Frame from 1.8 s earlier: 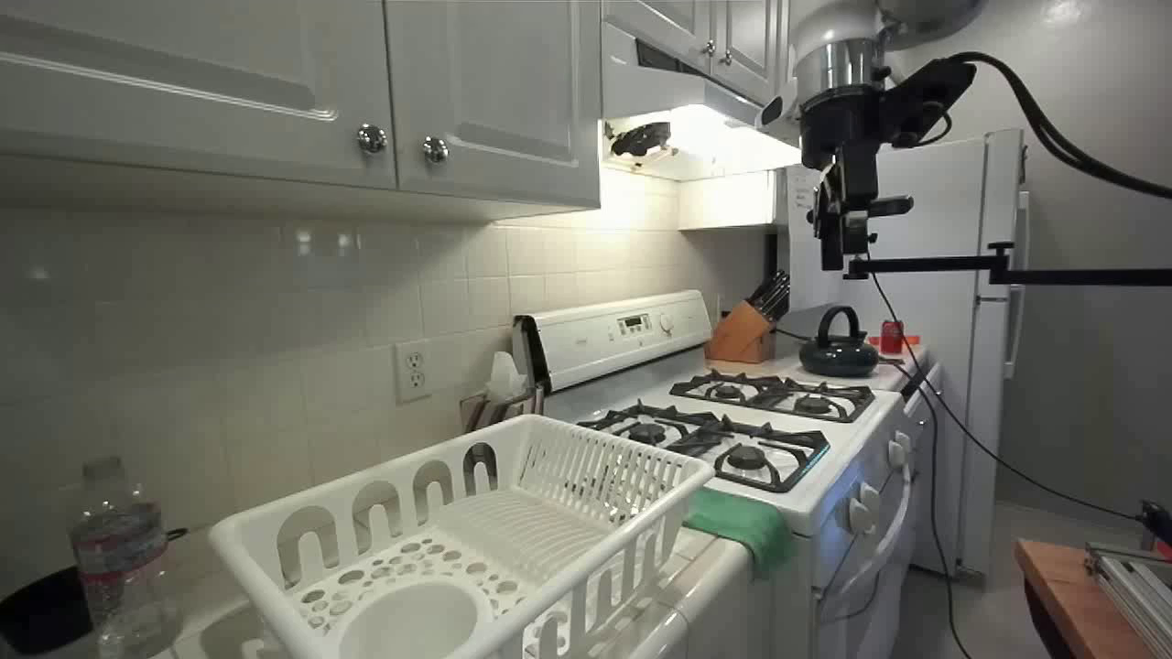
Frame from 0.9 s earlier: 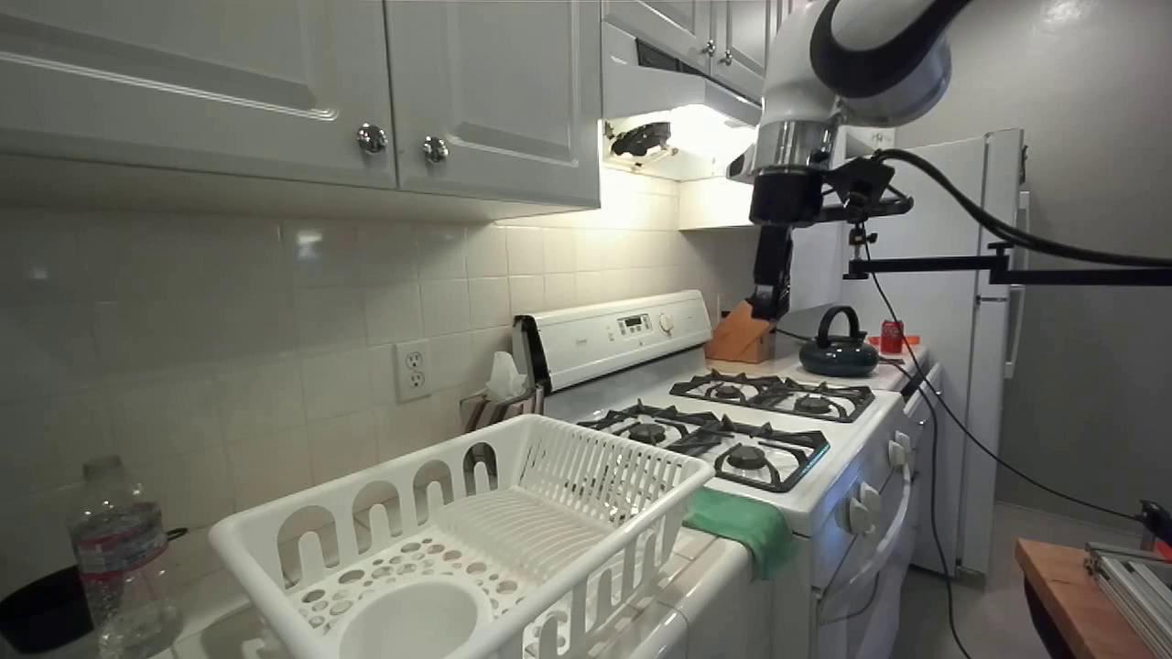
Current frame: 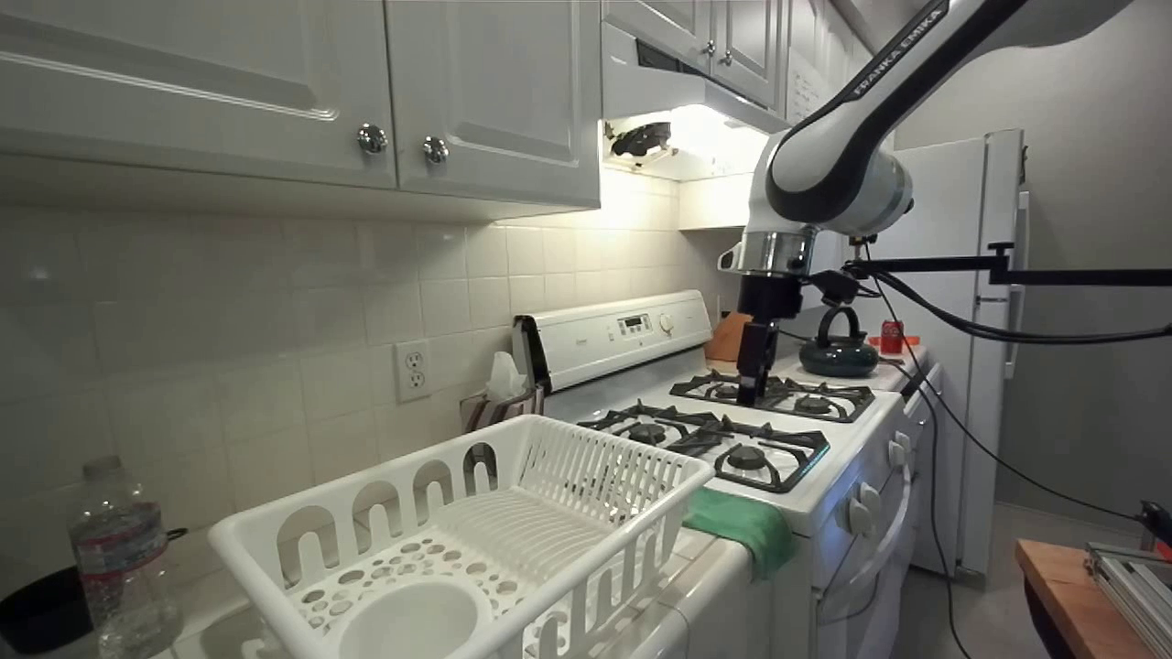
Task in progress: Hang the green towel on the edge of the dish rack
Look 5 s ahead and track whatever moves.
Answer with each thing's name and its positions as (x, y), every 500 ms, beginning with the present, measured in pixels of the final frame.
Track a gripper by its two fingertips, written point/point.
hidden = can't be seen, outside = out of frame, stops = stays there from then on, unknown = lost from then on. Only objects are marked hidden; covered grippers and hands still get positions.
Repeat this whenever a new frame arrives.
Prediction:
green towel: (734, 522) (734, 522) (734, 522) (734, 522) (734, 522) (734, 522) (735, 521) (736, 516) (733, 497) (731, 478) (688, 436)
gripper: (757, 395)/(747, 405) (756, 399)/(746, 408) (740, 429)/(724, 445) (719, 451)/(701, 471) (709, 460)/(690, 480) (702, 478)/(682, 499) (697, 491)/(685, 504) (690, 494)/(688, 496) (693, 474)/(691, 476) (697, 440)/(696, 442) (674, 389)/(673, 391)

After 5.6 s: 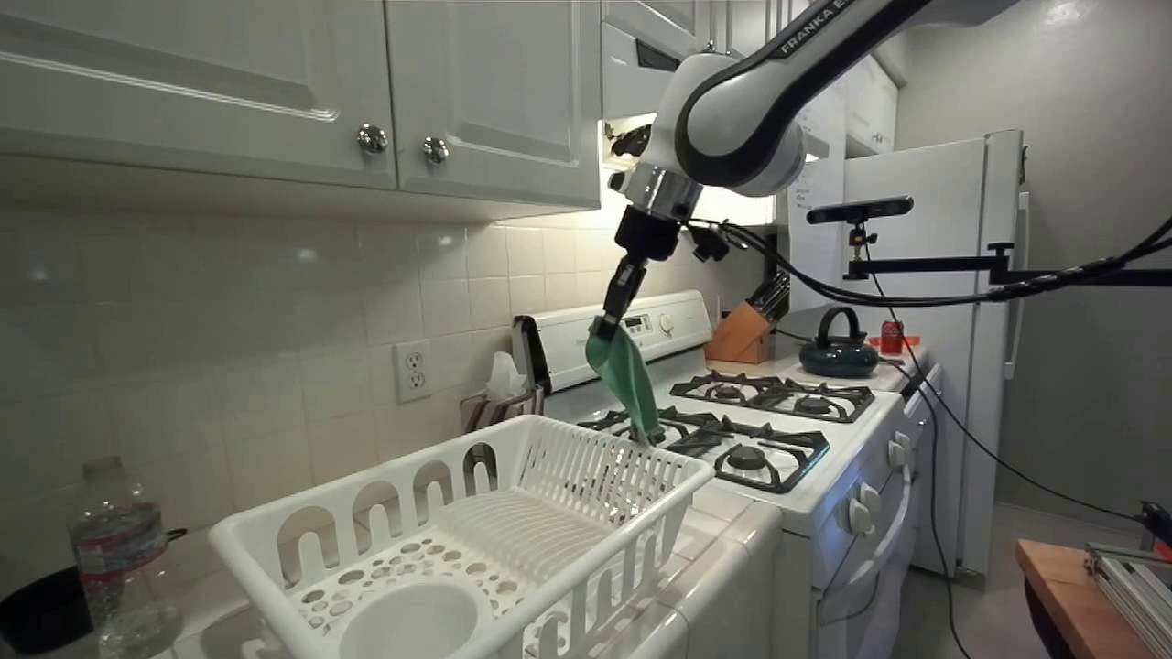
green towel: (624, 379) (590, 381) (556, 383) (537, 389) (524, 401) (502, 416) (471, 419) (444, 429) (439, 439) (438, 446) (438, 453)
gripper: (606, 336)/(605, 337) (542, 334)/(540, 335) (528, 338)/(527, 340) (524, 342)/(523, 343) (509, 353)/(508, 355) (486, 365)/(484, 367) (458, 368)/(455, 370) (429, 372)/(426, 374) (420, 387)/(418, 390) (416, 392)/(414, 394) (414, 400)/(412, 403)

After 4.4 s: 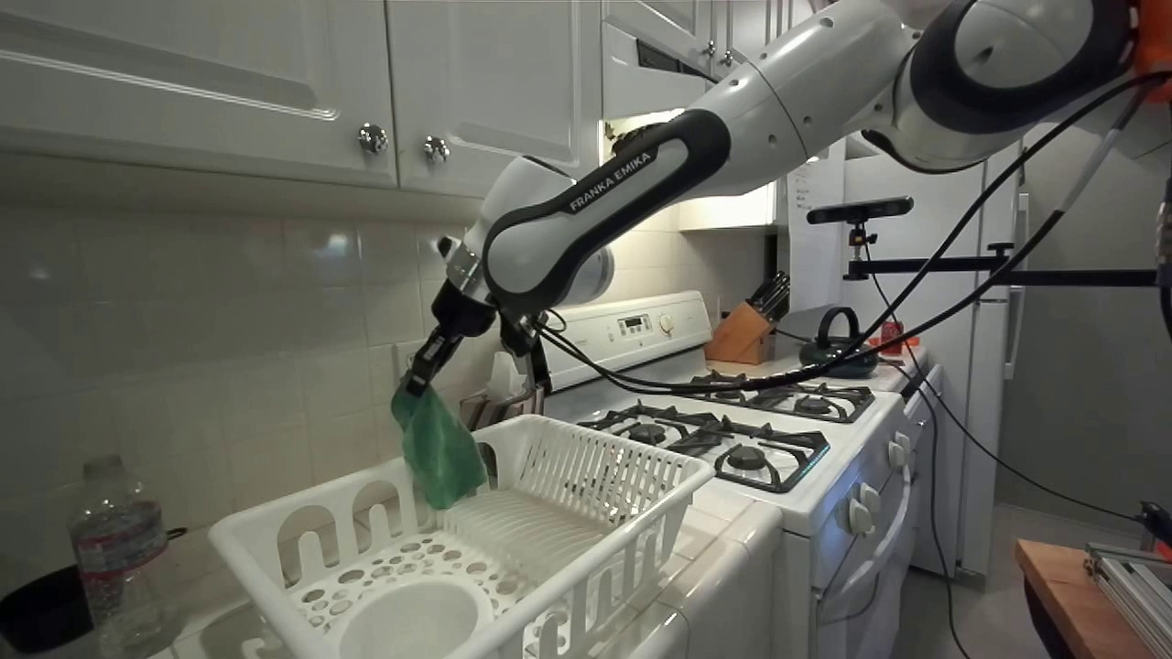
green towel: (438, 445) (438, 452) (438, 458) (439, 463) stops
gripper: (417, 390)/(415, 393) (414, 398)/(412, 401) (412, 403)/(409, 405) (404, 398)/(402, 401) (408, 398)/(396, 410) (418, 383)/(389, 405) (418, 385)/(378, 405) (439, 384)/(395, 401) (479, 382)/(435, 399) (548, 392)/(507, 411) (597, 353)/(557, 367)

